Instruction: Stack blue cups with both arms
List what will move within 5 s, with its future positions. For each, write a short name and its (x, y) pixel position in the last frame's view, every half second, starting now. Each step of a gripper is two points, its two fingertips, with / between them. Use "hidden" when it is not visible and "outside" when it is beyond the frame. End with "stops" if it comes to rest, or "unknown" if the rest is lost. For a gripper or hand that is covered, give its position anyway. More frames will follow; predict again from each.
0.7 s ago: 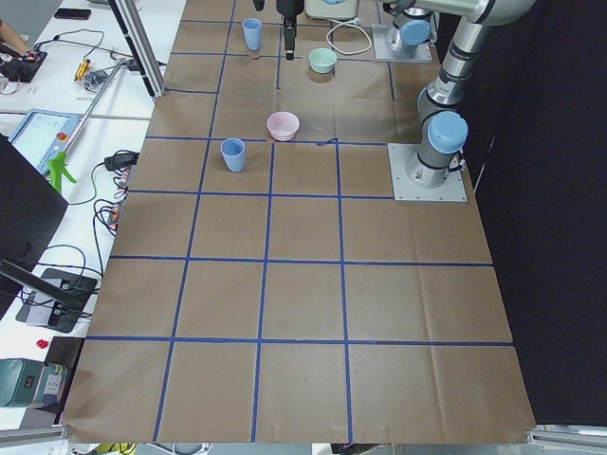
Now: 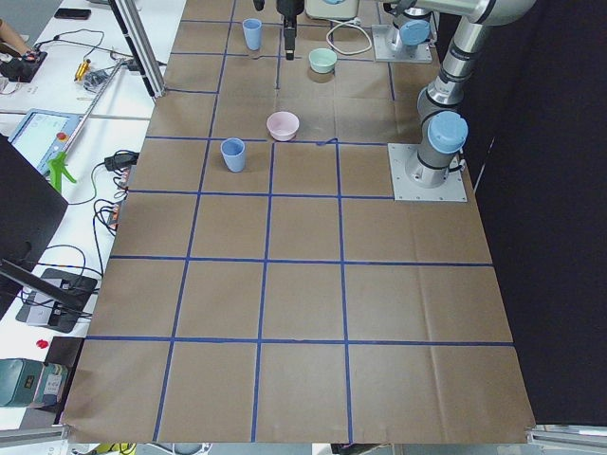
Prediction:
blue cup: (233, 155) (233, 155) (233, 155) (233, 155) (233, 155) (233, 155) (232, 155) (234, 143) (241, 111) (246, 87) (248, 83)
right gripper: (289, 60)/(289, 56) (285, 64)/(285, 60) (277, 74)/(277, 71) (256, 102)/(253, 98) (238, 127)/(233, 123) (235, 135)/(230, 130) (233, 142)/(227, 138) (234, 135)/(228, 132) (241, 104)/(238, 100) (247, 79)/(247, 76) (251, 75)/(253, 71)

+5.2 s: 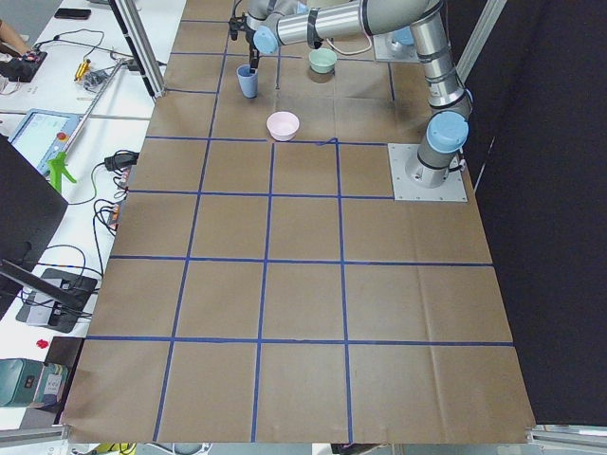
blue cup: hidden hidden hidden (237, 16) (241, 36) (243, 49) (245, 60) (246, 65) (247, 69) stops
right gripper: (252, 73)/(255, 69) (263, 70)/(264, 66) (273, 66)/(274, 63) (283, 63)/(283, 59) (288, 63)/(288, 59) stops
left gripper: outside outside outside (238, 4)/(234, 2) (243, 24)/(239, 21) (245, 38)/(241, 35) (247, 49)/(242, 46) outside outside outside outside

